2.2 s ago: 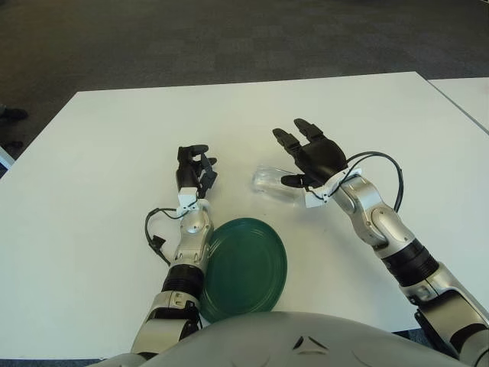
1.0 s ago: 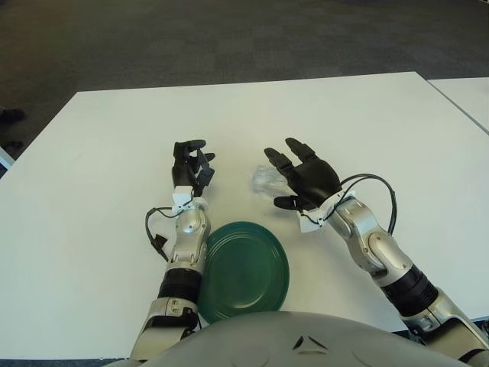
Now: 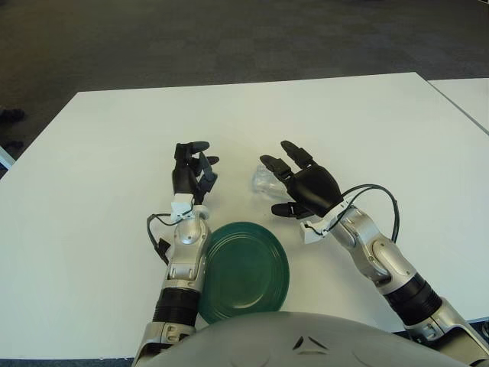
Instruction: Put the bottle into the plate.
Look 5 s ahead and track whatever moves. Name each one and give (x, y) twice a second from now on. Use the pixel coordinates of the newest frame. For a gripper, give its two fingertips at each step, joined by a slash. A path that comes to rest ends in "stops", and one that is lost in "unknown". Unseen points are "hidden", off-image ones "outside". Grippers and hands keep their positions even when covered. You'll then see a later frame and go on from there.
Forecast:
clear plastic bottle with blue cap: (286, 187) (286, 187) (287, 184) (287, 183) (287, 183) (288, 183) (290, 182) (292, 180) (295, 181) (297, 180) (299, 179)
right gripper: (273, 209)/(261, 158) (275, 207)/(265, 160) (277, 202)/(268, 157) (277, 201)/(269, 156) (277, 202)/(269, 156) (279, 201)/(271, 157) (280, 200)/(274, 159) (283, 200)/(281, 164) (288, 200)/(284, 168) (293, 199)/(286, 168) (297, 197)/(287, 166)

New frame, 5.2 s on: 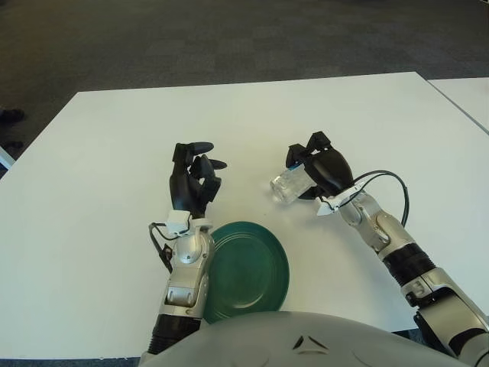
clear plastic bottle with blue cap: (300, 178) (299, 174) (299, 176) (293, 194) (288, 214) (283, 233) (279, 247) (278, 238) (277, 239) (279, 235) (284, 229)
left gripper: (204, 156)/(212, 145) (196, 161)/(205, 153) (196, 166)/(204, 159) (195, 168)/(202, 161) (195, 166)/(202, 160) (196, 164)/(203, 157) (196, 161)/(204, 154) (193, 161)/(201, 153) (188, 162)/(196, 154) (184, 166)/(193, 159) (184, 172)/(193, 165)
right gripper: (299, 196)/(288, 166) (298, 193)/(287, 161) (300, 196)/(285, 164) (302, 215)/(280, 182) (302, 233)/(273, 201) (301, 251)/(267, 223) (300, 263)/(261, 237) (296, 254)/(259, 227) (295, 254)/(259, 228) (296, 251)/(261, 226) (301, 245)/(266, 221)

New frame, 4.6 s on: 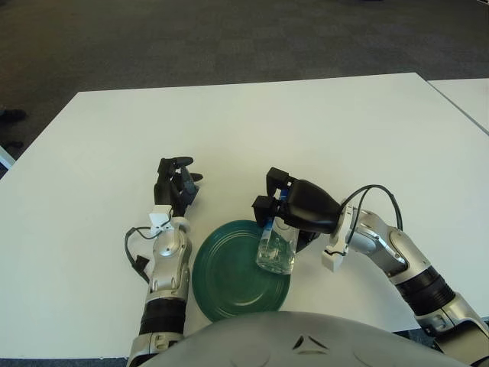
clear plastic bottle with blue cap: (280, 235) (285, 229) (290, 226) (282, 235) (275, 244) (270, 250) (270, 246) (270, 250) (270, 254) (271, 259) (267, 263)
dark green plate: (241, 271) (241, 271) (241, 271) (244, 271) (246, 271) (248, 271) (248, 271) (248, 271) stops
left gripper: (183, 167)/(192, 160) (184, 173)/(193, 166) (186, 175)/(193, 168) (186, 174)/(194, 167) (187, 173)/(196, 167) (188, 172)/(196, 165) (188, 170)/(197, 163) (190, 169)/(198, 161) (192, 167)/(200, 160) stops
right gripper: (296, 251)/(261, 226) (302, 245)/(267, 221) (306, 242)/(270, 222) (300, 249)/(261, 232) (294, 255)/(252, 241) (290, 260)/(245, 248) (290, 257)/(247, 246) (290, 260)/(246, 250) (290, 263)/(246, 254) (291, 268)/(247, 259) (289, 279)/(244, 259)

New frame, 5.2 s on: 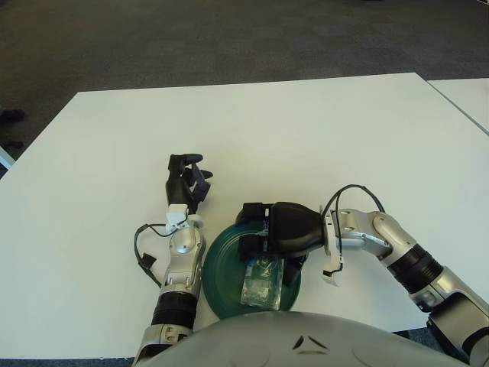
left gripper: (194, 165)/(202, 158) (192, 165)/(200, 158) (191, 165)/(199, 158) (189, 167)/(198, 159) (187, 170)/(196, 162) (182, 173)/(192, 165) (180, 175)/(190, 167) (179, 176)/(189, 168) (177, 175)/(187, 167) (175, 174)/(186, 167) (173, 174)/(183, 168)
right gripper: (287, 284)/(241, 258) (286, 280)/(231, 249) (285, 276)/(221, 240) (287, 254)/(223, 214) (289, 220)/(233, 176) (288, 190)/(247, 144) (282, 176)/(255, 146) (281, 165)/(263, 147) (281, 165)/(271, 153) (281, 167)/(278, 159) (278, 174)/(277, 165)

